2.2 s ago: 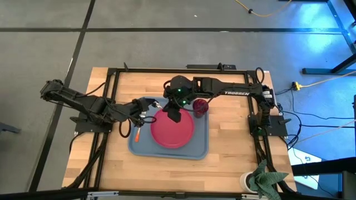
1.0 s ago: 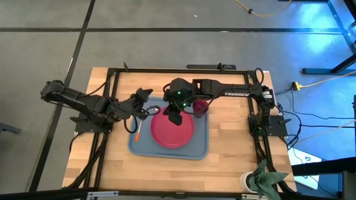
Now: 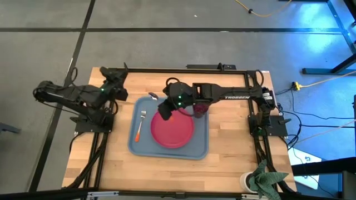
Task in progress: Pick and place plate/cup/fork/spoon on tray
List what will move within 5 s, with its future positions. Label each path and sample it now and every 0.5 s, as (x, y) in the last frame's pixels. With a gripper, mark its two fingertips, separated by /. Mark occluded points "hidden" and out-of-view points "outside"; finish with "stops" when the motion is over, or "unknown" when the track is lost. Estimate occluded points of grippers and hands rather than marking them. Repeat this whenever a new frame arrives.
spoon with orange handle: (161, 106) (149, 110) (145, 111) (145, 114) (146, 118) (147, 123) (148, 124) (149, 126) (149, 126) stops
robot's left gripper: (127, 69)/(128, 72) (117, 66)/(119, 68) (127, 90)/(127, 93) (122, 108)/(121, 110) stops
robot's right gripper: (159, 107)/(159, 107) (146, 108)/(146, 108) (143, 109)/(143, 109) (141, 116)/(141, 116) (141, 120)/(141, 120) (145, 121)/(145, 121) (146, 123)/(147, 123) (149, 124)/(149, 124) (147, 125)/(147, 125) stops

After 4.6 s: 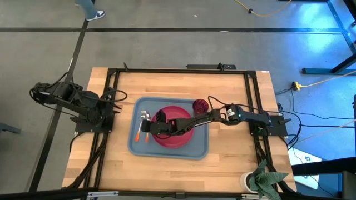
robot's left gripper: (122, 109)/(121, 112) (122, 109)/(121, 112) (122, 109)/(121, 112) (122, 109)/(121, 112) (120, 107)/(119, 110) (117, 109)/(117, 109) (121, 120)/(121, 120) (125, 123)/(125, 123) (131, 125)/(131, 125) (134, 126)/(134, 126) (134, 126)/(134, 126)
robot's right gripper: (146, 126)/(146, 126) (146, 126)/(146, 126) (146, 125)/(147, 126) (139, 123)/(140, 122) (145, 112)/(145, 112) (160, 120)/(160, 120) (179, 130)/(179, 130) (182, 130)/(182, 130) (187, 120)/(187, 120) (197, 109)/(197, 109) (208, 106)/(208, 106)

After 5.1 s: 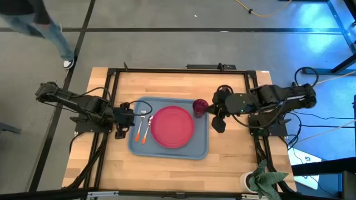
robot's left gripper: (134, 126)/(134, 126) (136, 126)/(136, 126) (137, 128)/(137, 128) (136, 129)/(136, 129) (136, 129)/(136, 129) (136, 129)/(136, 129) (137, 125)/(137, 125) (132, 113)/(132, 113) (130, 109)/(130, 109) (133, 112)/(133, 112) (133, 112)/(133, 112)
robot's right gripper: (205, 109)/(205, 109) (195, 124)/(195, 124) (201, 128)/(201, 128) (202, 131)/(202, 131) (203, 125)/(203, 125) (199, 128)/(199, 128) (191, 120)/(191, 120) (208, 107)/(208, 107) (218, 107)/(218, 107) (223, 109)/(223, 109) (225, 110)/(225, 110)

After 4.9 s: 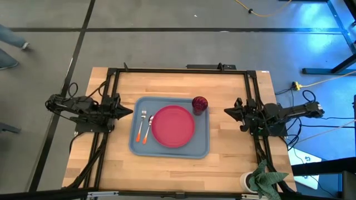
robot's left gripper: (133, 112)/(133, 112) (139, 116)/(139, 116) (140, 115)/(140, 115) (140, 119)/(140, 119) (141, 115)/(141, 115) stops

